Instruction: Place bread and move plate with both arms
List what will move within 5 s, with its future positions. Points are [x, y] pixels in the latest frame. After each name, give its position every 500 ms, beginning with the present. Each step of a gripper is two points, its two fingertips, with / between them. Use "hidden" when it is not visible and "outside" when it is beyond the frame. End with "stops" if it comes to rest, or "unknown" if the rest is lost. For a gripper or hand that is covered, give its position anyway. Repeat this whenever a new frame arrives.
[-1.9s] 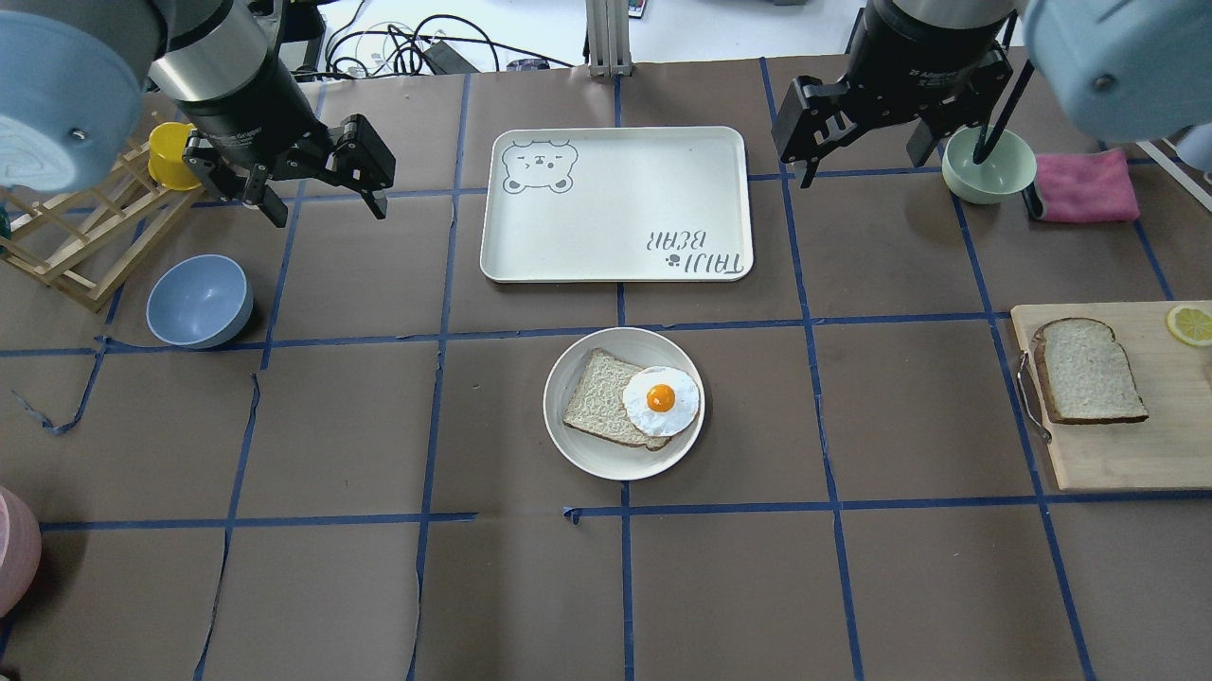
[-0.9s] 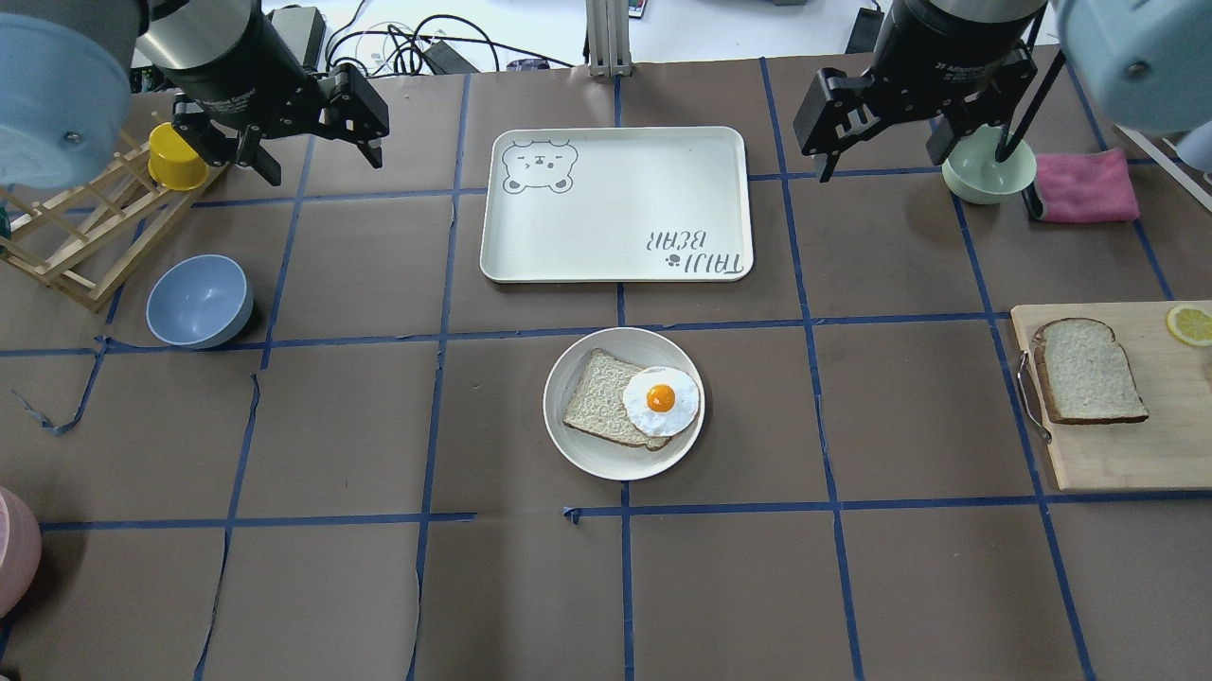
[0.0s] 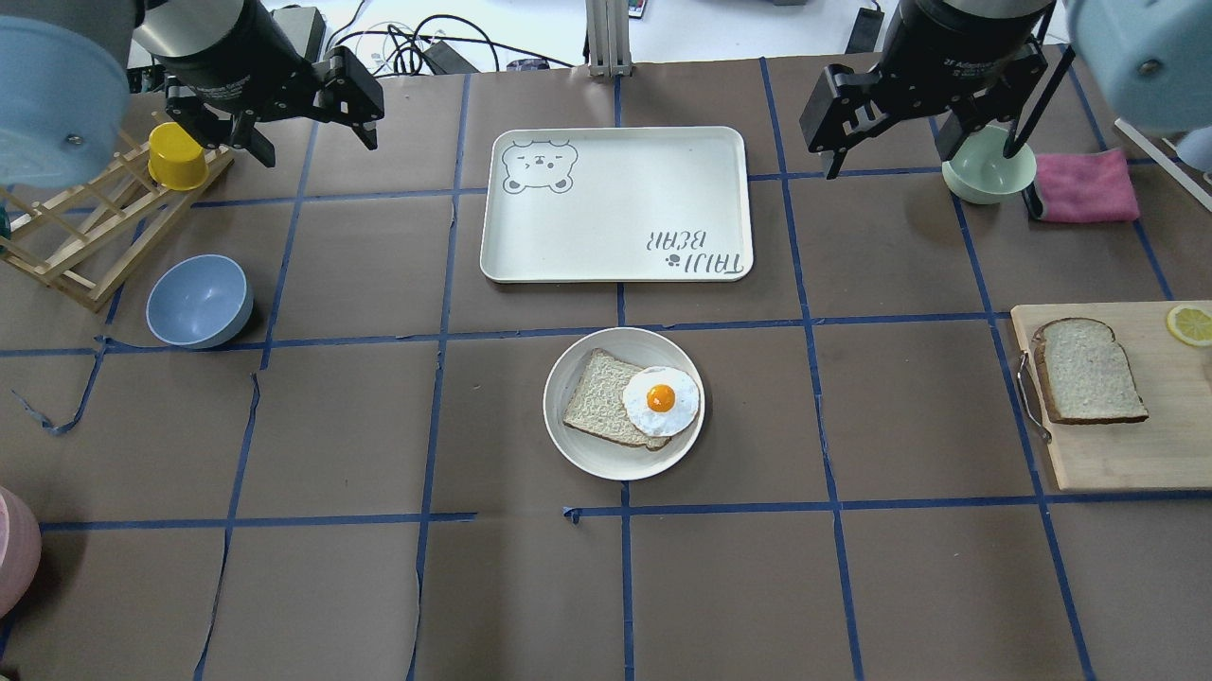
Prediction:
robot's left gripper: [278, 158]/[370, 142] [271, 163]/[364, 149] [281, 183]/[372, 170] [275, 194]/[367, 181] [268, 198]/[360, 186] [275, 190]/[365, 184] [270, 208]/[362, 208] [266, 206]/[360, 205] [269, 209]/[366, 208] [283, 222]/[380, 222] [306, 241]/[400, 243]
robot's right gripper: [831, 168]/[937, 153] [828, 170]/[934, 155] [832, 170]/[938, 156] [902, 179]/[1004, 173] [1044, 248]/[1131, 262] [1112, 330]/[1180, 345] [1102, 349]/[1163, 364] [1086, 361]/[1144, 378] [1081, 370]/[1133, 384] [1098, 379]/[1113, 383] [1120, 375]/[1126, 376]

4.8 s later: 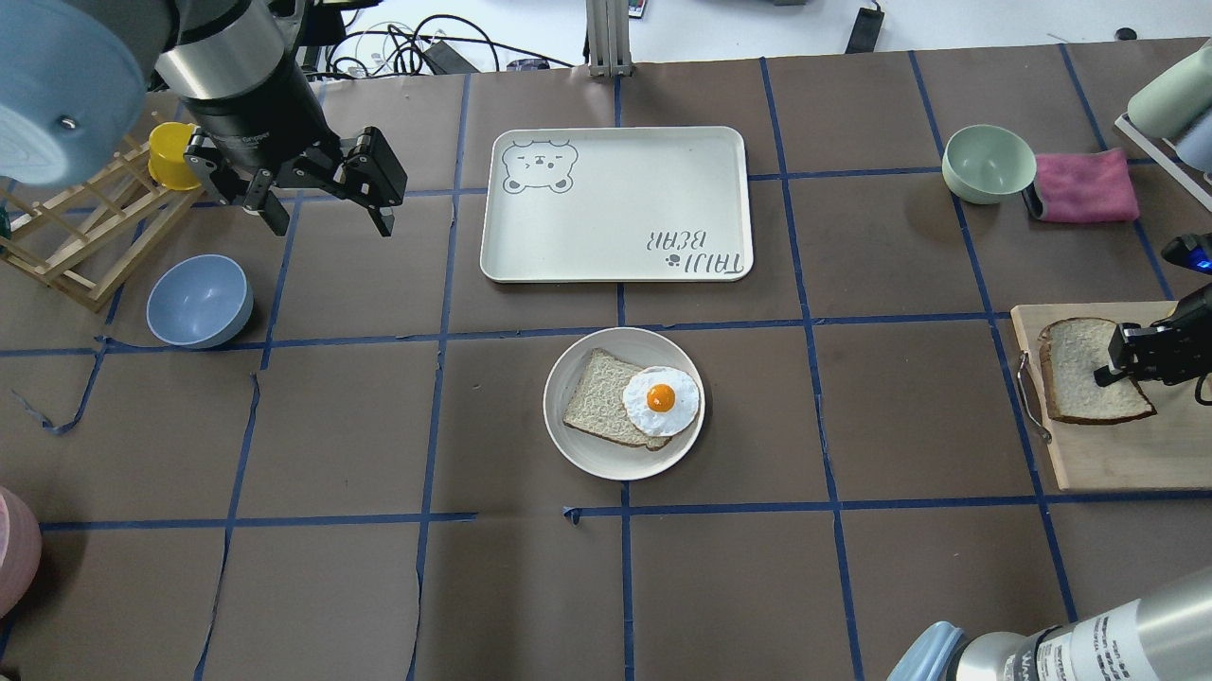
bread slice with dark crust: [1093, 371] [1090, 333] [1004, 285] [820, 257] [661, 304] [617, 355] [608, 379] [618, 380] [632, 377] stops
robot's left gripper: [303, 240]/[397, 242] [299, 234]/[398, 233] [279, 226]/[383, 227] [275, 216]/[379, 216] [258, 212]/[365, 214] [256, 211]/[363, 212] [258, 215]/[365, 217] [262, 219]/[367, 221] [261, 219]/[366, 221] [274, 226]/[378, 226] [358, 295]/[448, 277]
robot's right gripper: [1115, 380]/[1120, 381] [1107, 347]/[1112, 348] [1052, 273]/[1059, 274] [818, 246]/[824, 248] [648, 306]/[654, 308] [613, 360]/[618, 362] [616, 383]/[621, 385] [632, 380]/[638, 382] [638, 364]/[682, 376] [632, 330]/[698, 351] [663, 197]/[748, 211]

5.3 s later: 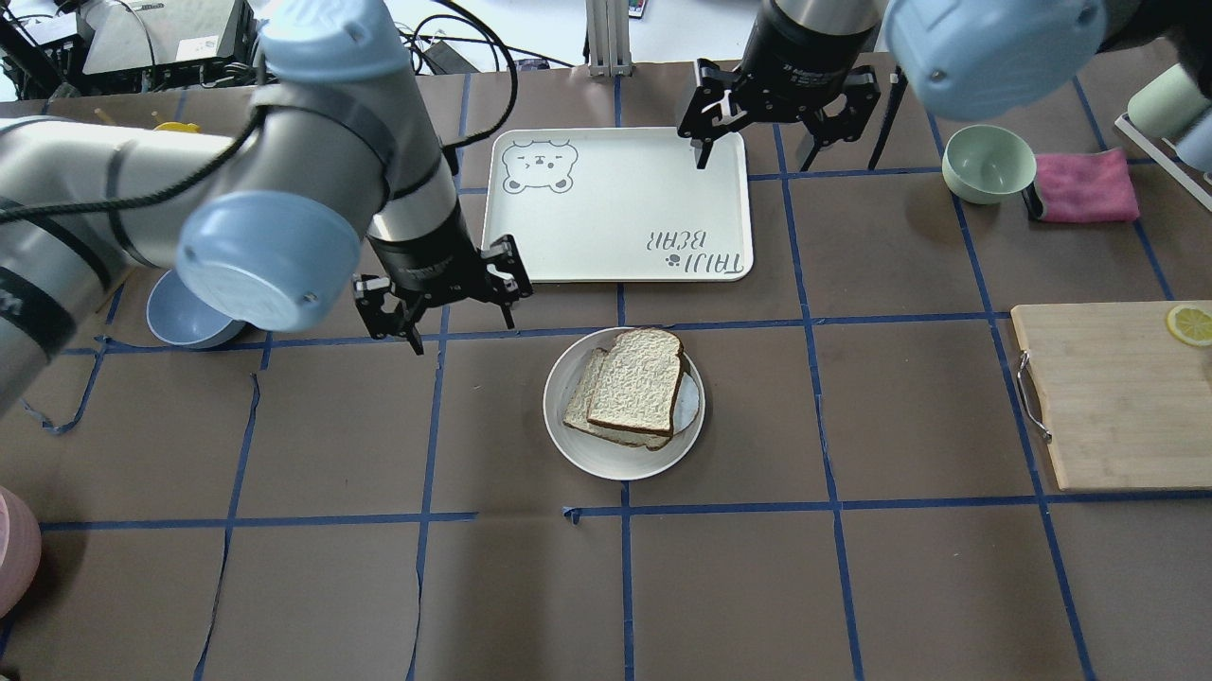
bread slice with dark crust: [636, 380] [636, 380] [634, 380] [633, 380] [634, 344] [635, 297] [636, 250] [632, 227] [627, 208] [621, 188] [621, 187]
round white plate: [623, 403] [623, 403] [623, 404] [623, 405] [623, 367] [622, 318] [621, 270] [618, 245] [614, 224] [610, 204] [610, 202]
pale bread slice: [619, 401] [619, 401] [619, 402] [619, 403] [619, 365] [618, 316] [617, 268] [614, 244] [610, 224] [606, 204] [606, 202]
fried egg: [661, 399] [661, 399] [660, 400] [659, 401] [658, 364] [658, 317] [657, 269] [653, 245] [647, 223] [642, 202] [642, 200]
robot's left gripper: [428, 352]/[509, 328] [500, 438]/[564, 405] [525, 454]/[574, 426] [546, 449]/[564, 439] [551, 426]/[554, 425] [542, 368]/[544, 366] [549, 284]/[551, 283] [557, 226]/[559, 224] [551, 226]/[553, 225] [541, 230]/[552, 221] [499, 234]/[551, 194]
robot's right gripper: [715, 161]/[809, 162] [783, 182]/[886, 168] [818, 186]/[921, 175] [827, 178]/[931, 168] stops

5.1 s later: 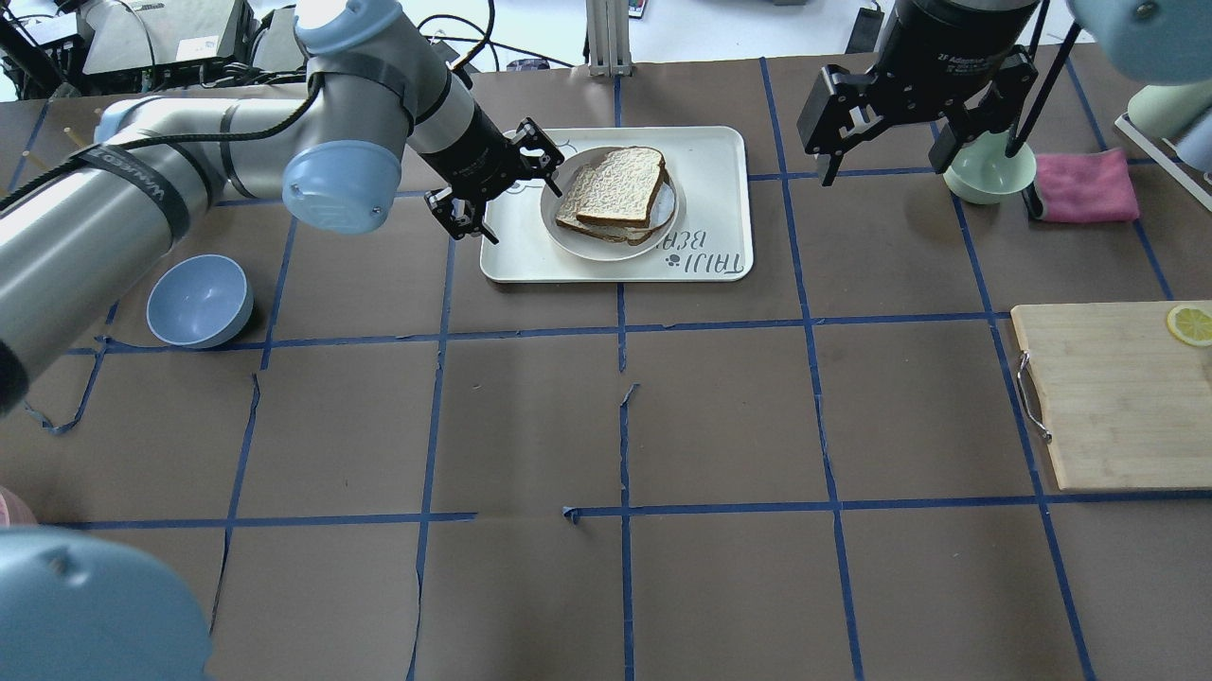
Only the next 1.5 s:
robot's left gripper: [491, 233]/[550, 189] [440, 261]/[524, 217] [339, 272]/[441, 272] [319, 260]/[419, 271]
robot's right gripper: [827, 177]/[931, 167] [825, 172]/[929, 163] [821, 157]/[924, 148] [819, 152]/[922, 144]

